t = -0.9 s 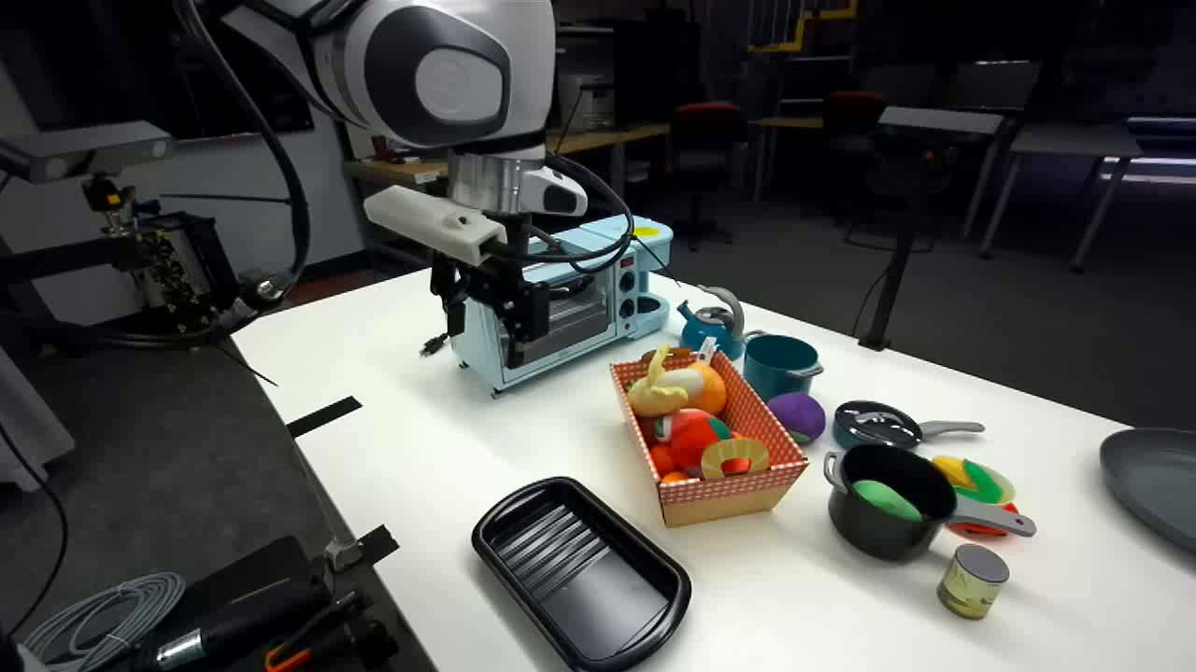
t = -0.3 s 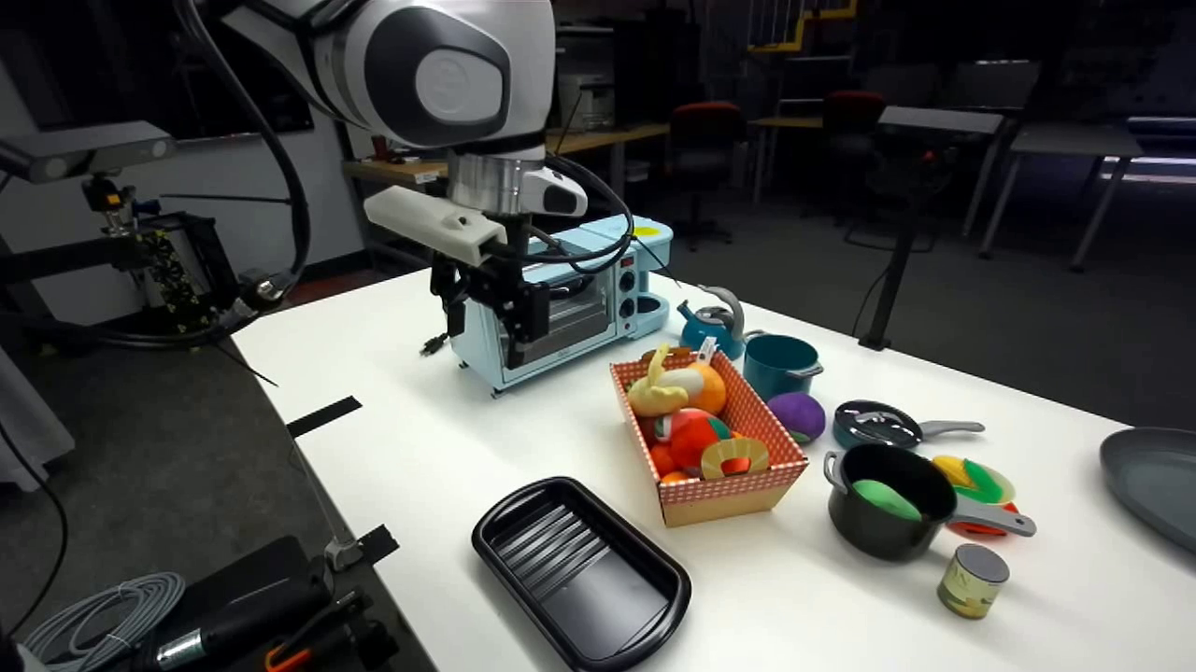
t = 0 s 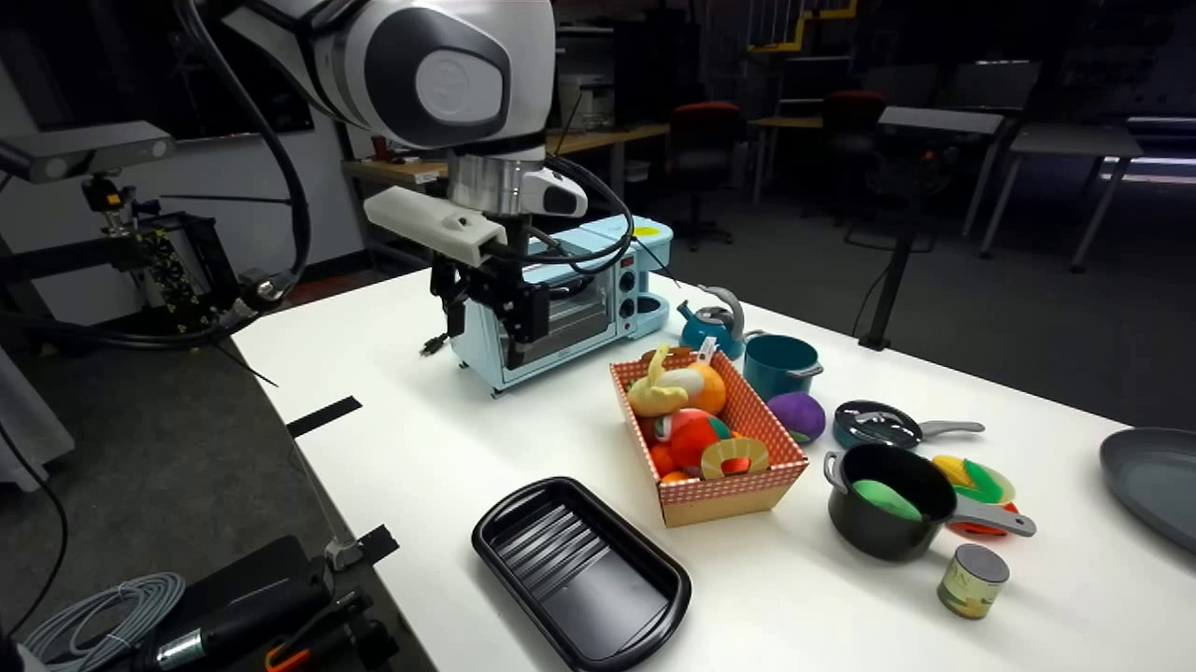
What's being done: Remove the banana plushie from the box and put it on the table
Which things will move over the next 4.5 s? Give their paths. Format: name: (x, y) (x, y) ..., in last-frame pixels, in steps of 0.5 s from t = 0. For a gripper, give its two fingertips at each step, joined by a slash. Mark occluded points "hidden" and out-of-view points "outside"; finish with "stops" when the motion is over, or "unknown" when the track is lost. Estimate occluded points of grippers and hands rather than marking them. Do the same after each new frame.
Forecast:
yellow banana plushie: (663, 388) (663, 388) (663, 388) (663, 388) (659, 384) (636, 351) (614, 318) (586, 301) (553, 356) (557, 414)
robot gripper: (456, 336)/(514, 368) (524, 318)/(583, 343) (617, 332)/(667, 364) (638, 363)/(666, 391) (646, 371)/(657, 382) (625, 337)/(634, 345) (605, 303)/(612, 309) (579, 285)/(585, 289) (540, 328)/(549, 332) (521, 353)/(544, 360)

